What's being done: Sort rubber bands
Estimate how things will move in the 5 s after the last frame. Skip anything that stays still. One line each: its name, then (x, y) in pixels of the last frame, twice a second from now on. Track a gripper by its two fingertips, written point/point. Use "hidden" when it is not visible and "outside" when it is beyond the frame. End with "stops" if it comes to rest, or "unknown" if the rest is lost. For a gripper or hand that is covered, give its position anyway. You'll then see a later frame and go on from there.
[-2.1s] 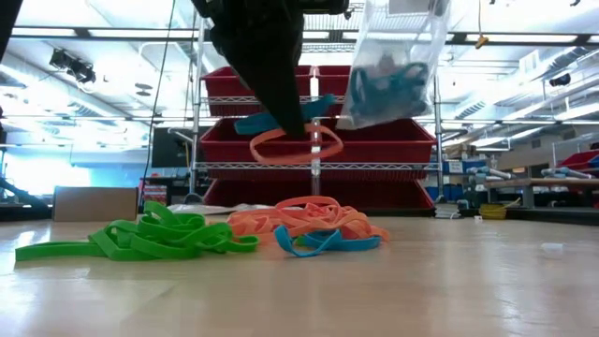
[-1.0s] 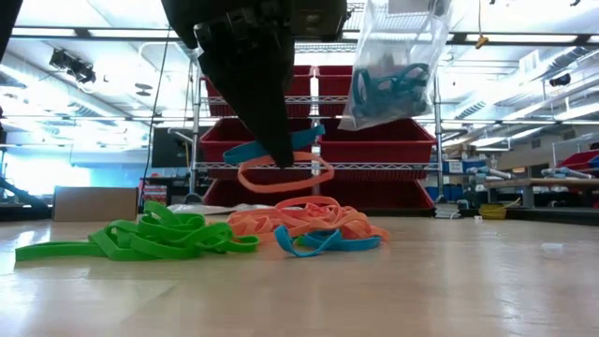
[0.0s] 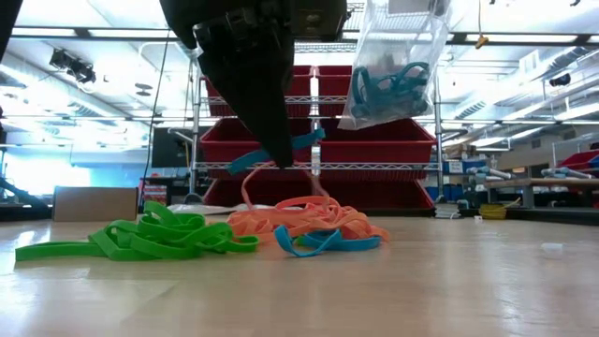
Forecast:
clear plastic zip bag: (396, 58) (396, 57) (395, 60) (383, 72) (358, 71) (363, 73) (381, 75) (387, 56) (393, 37) stops
orange rubber band: (285, 191) (288, 206) (290, 218) stops
blue rubber band: (276, 151) (291, 131) (303, 115) hidden (360, 5) (401, 14) (402, 73) (408, 52) (414, 32) stops
robot's left gripper: (288, 164)/(288, 164) (288, 164)/(288, 164) (316, 67)/(316, 67) outside outside outside outside (310, 20)/outside (316, 188)/(318, 194) (297, 263)/(292, 279) (278, 276)/(273, 290)
robot's right gripper: outside outside outside (376, 12)/(376, 12) outside outside (374, 19)/(374, 19) outside outside outside outside

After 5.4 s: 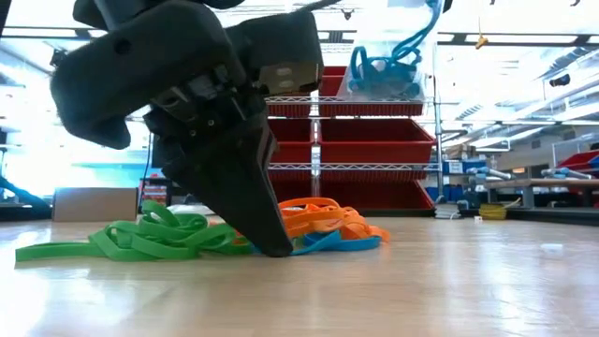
clear plastic zip bag: (393, 36) (395, 36) (399, 39) (398, 66) (391, 73) (388, 72) (385, 71) (384, 70) stops
blue rubber band: (416, 30) (419, 30) (422, 34) (420, 64) (415, 71) (413, 69) (411, 68) (410, 66) (411, 62) stops
blue rubber band: (296, 243) (268, 196) (283, 134) (241, 221) (225, 259) (226, 259) (225, 259) (225, 259) hidden hidden (422, 17)
robot's left gripper: (253, 307)/(252, 309) (273, 153)/(273, 153) (277, 75)/(277, 75) outside outside (252, 139)/(209, 103) (277, 248)/(261, 266) (236, 238)/(235, 238) outside outside outside
robot's right gripper: outside outside outside (385, 4)/(385, 4) (379, 2)/(379, 2) outside outside outside outside outside outside

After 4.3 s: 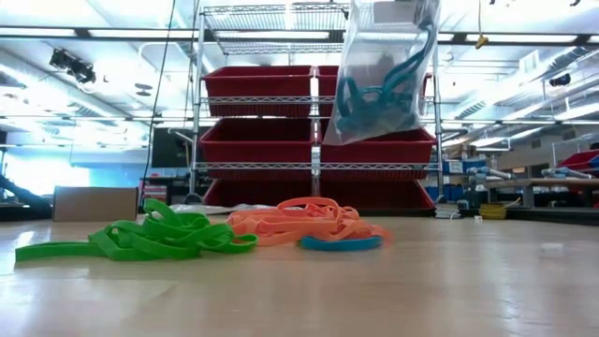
clear plastic zip bag: (384, 66) (380, 66) (385, 67) (379, 65) (374, 63) (378, 61) (389, 59) (386, 54) (387, 55) (386, 74) (387, 75)
blue rubber band: (412, 59) (409, 60) (412, 62) (402, 71) (392, 81) (393, 81) (402, 75) (401, 70) (402, 71) (401, 92) (402, 92)
blue rubber band: hidden (421, 11) (423, 26) (397, 55) (371, 84) (366, 93) (374, 89) (373, 82) (374, 85) (375, 111) (376, 109)
blue rubber band: (341, 242) (341, 242) (341, 242) (341, 242) (341, 242) (343, 242) (346, 242) (344, 162) (348, 45) (392, 195) (412, 281)
robot's left gripper: outside outside outside outside (348, 60)/(360, 30) (324, 225)/(331, 232) (331, 262)/(337, 268) (335, 225)/(335, 225) (313, 8)/(313, 7) outside outside
robot's right gripper: outside outside outside outside (369, 17)/(369, 17) outside outside outside outside (376, 4)/(376, 4) (376, 2)/(376, 2)

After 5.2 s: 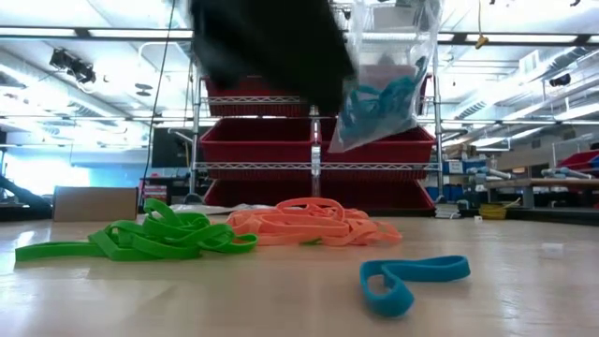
clear plastic zip bag: (388, 70) (387, 64) hidden hidden hidden (310, 94) (311, 76) (319, 48) (319, 29) (315, 19) (316, 16)
blue rubber band: (402, 86) (404, 82) hidden hidden hidden (329, 132) (327, 112) (331, 80) (332, 53) (331, 36) (331, 34)
blue rubber band: (376, 101) (387, 96) hidden hidden hidden (299, 142) (301, 115) (308, 80) (310, 53) (308, 36) (308, 34)
blue rubber band: (412, 281) (412, 283) (428, 272) (383, 186) (337, 100) (292, 14) (288, 60) (291, 72) (291, 44) (288, 25) (289, 24)
robot's left gripper: (336, 107)/(349, 78) (373, 263)/(425, 277) outside (282, 68)/(282, 68) outside outside outside outside outside outside outside
robot's right gripper: outside outside outside outside (347, 3)/(347, 3) (318, 24)/(318, 24) (317, 22)/(317, 22) outside outside outside outside

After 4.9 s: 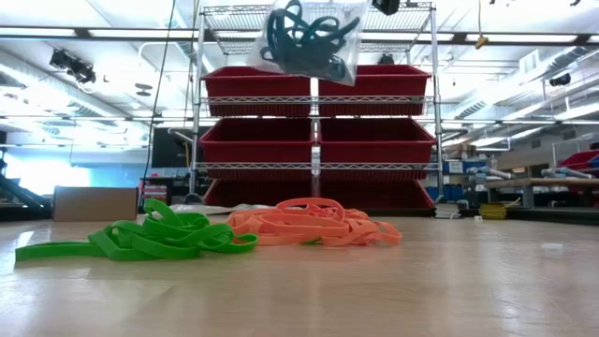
clear plastic zip bag: (315, 19) (318, 9) (331, 7) (332, 2) hidden hidden hidden hidden hidden hidden hidden
blue rubber band: (331, 39) (331, 22) (341, 21) hidden hidden hidden hidden hidden hidden hidden hidden
blue rubber band: (307, 39) (313, 20) (329, 17) hidden hidden hidden hidden hidden hidden hidden hidden
blue rubber band: (288, 28) (296, 13) (318, 9) hidden hidden hidden hidden hidden hidden hidden hidden

